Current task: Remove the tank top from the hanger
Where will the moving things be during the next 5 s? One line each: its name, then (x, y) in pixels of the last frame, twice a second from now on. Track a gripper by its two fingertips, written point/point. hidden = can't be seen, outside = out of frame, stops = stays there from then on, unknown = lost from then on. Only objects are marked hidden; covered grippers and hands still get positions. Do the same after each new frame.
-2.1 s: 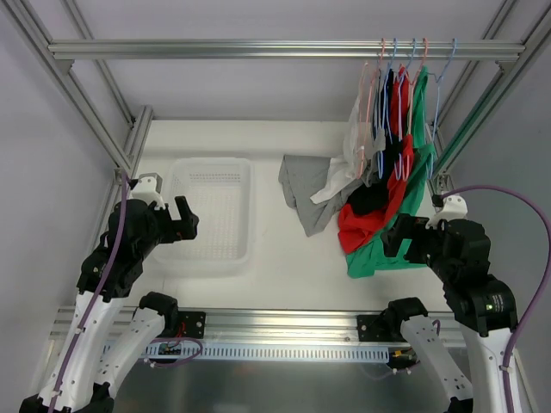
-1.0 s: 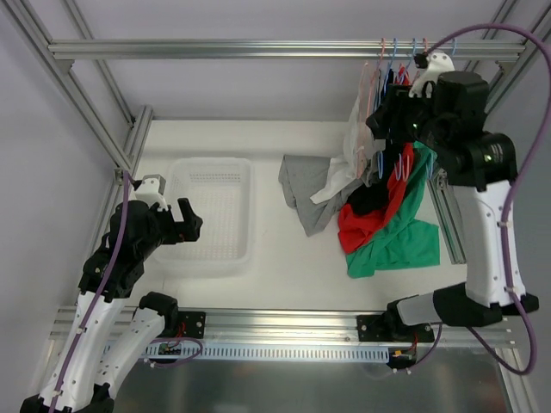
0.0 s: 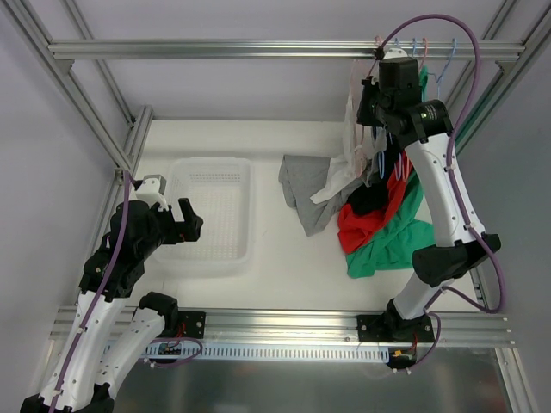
white tank top: (344, 151) (343, 148) (347, 193) (348, 213) (346, 217) (346, 217) (346, 218) (346, 219) (346, 220) (346, 220) (341, 220)
pink hanger: (362, 105) (360, 114) (376, 179) (385, 205) (386, 211) (385, 213) (385, 215) (385, 218) (385, 218) (385, 218) (386, 205)
robot's left gripper: (170, 220)/(202, 219) (177, 218)/(208, 219) (248, 174)/(272, 186) (319, 155)/(332, 174) (338, 160)/(344, 168) (345, 161)/(347, 163) (342, 160)/(342, 160) (338, 158)/(339, 159) (339, 160)/(341, 163) (342, 165)/(342, 165) (338, 158)/(338, 158)
robot's right gripper: (360, 112)/(360, 112) (359, 107)/(359, 107) (377, 200)/(377, 200) (394, 229)/(394, 229) (394, 230)/(394, 230) (392, 231)/(392, 231) (391, 232)/(391, 232) (394, 236)/(394, 236) stops

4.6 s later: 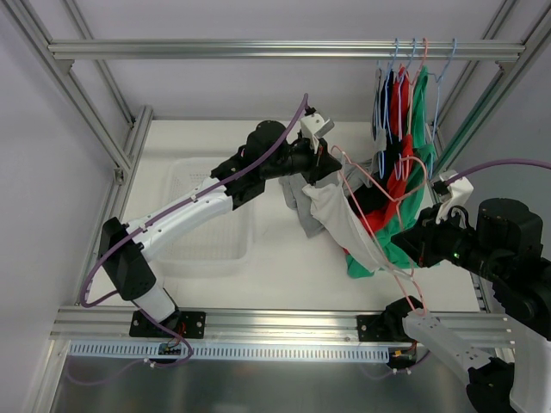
white tank top: (346, 220) (340, 220) (334, 219) (321, 228) (310, 253) (310, 253) (310, 253) (310, 253) (311, 255) (285, 224) (235, 179)
pink hanger: (385, 218) (387, 201) (388, 184) (385, 121) (366, 109) (356, 137) (330, 107) (326, 104) stops
robot's left gripper: (342, 165)/(342, 165) (334, 155)/(335, 156) (311, 144)/(311, 144) (289, 172)/(289, 172) (294, 211)/(300, 217) (274, 202)/(296, 221) (271, 210)/(293, 229) (290, 218)/(310, 239) (302, 239)/(320, 254) (292, 214)/(292, 214) (205, 152)/(206, 152)
robot's right gripper: (393, 236)/(393, 236) (391, 241)/(391, 241) (394, 250)/(394, 250) (390, 130)/(390, 130) (366, 165)/(366, 165) (357, 149)/(357, 149) (329, 110)/(329, 110) (320, 127)/(353, 123) (387, 202)/(422, 189) (395, 226)/(427, 208) (384, 212)/(417, 198)

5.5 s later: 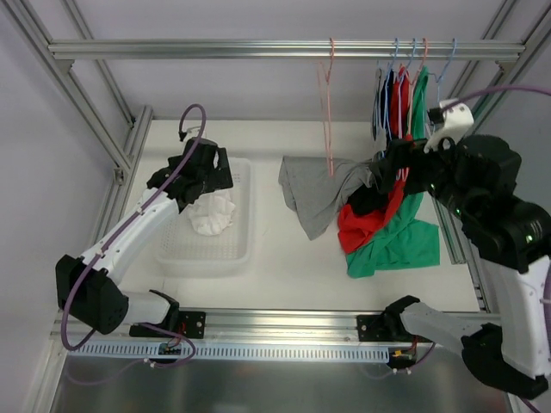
gray tank top: (325, 182) (325, 182) (325, 182) (326, 178) (338, 181) (358, 219) (359, 241) (354, 239) (350, 244) (341, 250) (335, 252)
black tank top: (379, 168) (379, 168) (379, 168) (379, 168) (377, 165) (372, 157) (372, 157) (372, 158) (370, 163) stops
blue hanger: (384, 108) (384, 108) (381, 106) (372, 101) (386, 142) (416, 219) (417, 239) (409, 241) (419, 248) (425, 185) (412, 149)
robot's left gripper: (194, 184)/(225, 178) (205, 191)/(235, 193) (215, 203)/(244, 211) (220, 206)/(248, 215) (258, 196)/(280, 220) (345, 151)/(365, 183) (380, 178)/(382, 182) (352, 163)/(352, 164) (345, 181)/(345, 182) (334, 257)/(335, 258) (304, 248)/(323, 272)
robot's right gripper: (372, 164)/(409, 157) (376, 119)/(393, 117) (379, 110)/(379, 110) (369, 102)/(369, 102) (379, 143)/(379, 143) (424, 241)/(424, 241) (426, 263)/(426, 263) (408, 259)/(408, 259) (430, 287)/(430, 287) (396, 176)/(396, 176) (413, 198)/(413, 198)

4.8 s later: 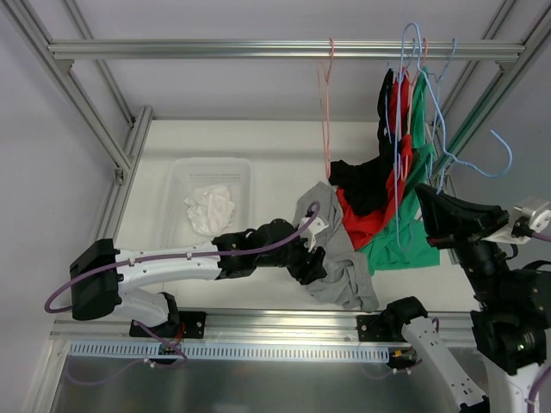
gray tank top: (335, 252) (335, 252) (335, 252) (335, 252) (330, 252) (278, 223) (218, 164) (213, 202) (211, 220) (208, 222) (207, 221)
blue hanger: (428, 142) (378, 163) (349, 97) (344, 102) stops
blue hanger: (399, 108) (399, 108) (399, 108) (399, 108) (399, 108) (399, 108) (399, 108) (399, 108) (398, 108) (390, 107) (387, 102)
robot's left gripper: (317, 259)/(326, 272) (282, 243)/(305, 266) (277, 249)/(299, 271) (304, 247)/(327, 269) (326, 267)/(327, 267) (266, 197)/(267, 198) (197, 142)/(199, 142) (206, 188)/(207, 188) (196, 212)/(215, 205) (204, 198)/(233, 194) (219, 203)/(244, 208)
robot's right gripper: (419, 183)/(419, 183) (377, 170)/(377, 170) (347, 104)/(347, 104) (345, 133)/(377, 131) (398, 197)/(434, 184) (397, 205)/(433, 192) (391, 197)/(426, 186) (377, 132)/(412, 130) (376, 109)/(404, 107) (387, 110)/(388, 110) (384, 103)/(384, 103)

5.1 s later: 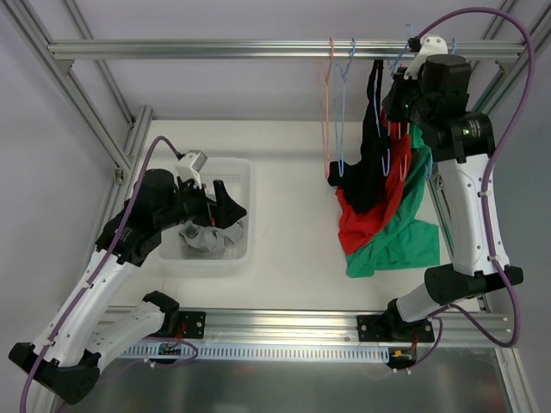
black tank top: (364, 160) (362, 162) (370, 193) (369, 234) (365, 245) (357, 251) (339, 268) (328, 268) stops
blue hanger: (387, 102) (386, 125) (404, 181) (408, 232) (406, 241) (397, 234) (381, 215) (414, 137) (433, 150) (372, 134) (365, 101)
robot's left gripper: (221, 205)/(246, 210) (248, 206)/(267, 224) (283, 172)/(302, 196) (345, 201)/(358, 236) (360, 194)/(361, 196) (330, 175)/(331, 175) (300, 206)/(301, 206) (294, 248)/(294, 249) (291, 231)/(303, 243) (284, 227)/(304, 253) (279, 234)/(300, 259)
robot's right gripper: (385, 101)/(385, 101) (386, 127)/(386, 127) (409, 198)/(409, 198) (418, 256)/(418, 256) (414, 269)/(414, 269) (407, 280)/(407, 280) (407, 295)/(407, 295) (399, 168)/(399, 168) (426, 190)/(426, 190) (374, 137)/(374, 137) (356, 109)/(356, 109)

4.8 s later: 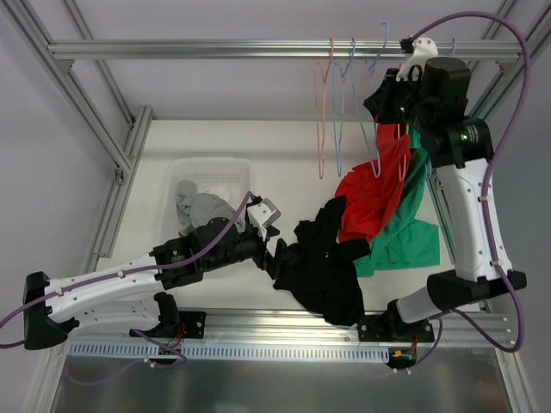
black tank top: (325, 267) (325, 267) (325, 267) (309, 251) (290, 222) (250, 192) (214, 193) (213, 202) (212, 201) stops
blue hanger: (368, 100) (360, 104) stops
robot's left gripper: (280, 232)/(301, 257) (284, 238)/(305, 262) (302, 253)/(322, 276) (318, 268)/(319, 269) (281, 212)/(283, 213) (224, 158)/(227, 158) (204, 185)/(206, 184) (207, 206)/(209, 205) (186, 184)/(216, 174) (191, 203)/(220, 204) (192, 213)/(221, 215)
robot's right gripper: (367, 102)/(367, 102) (352, 116)/(361, 116) (378, 158)/(414, 154) (393, 204)/(429, 195) (395, 210)/(431, 203) (395, 210)/(431, 203) (389, 210)/(424, 201) (377, 204)/(410, 196) (393, 134)/(428, 133) (400, 108)/(410, 108) (399, 106)/(399, 106)

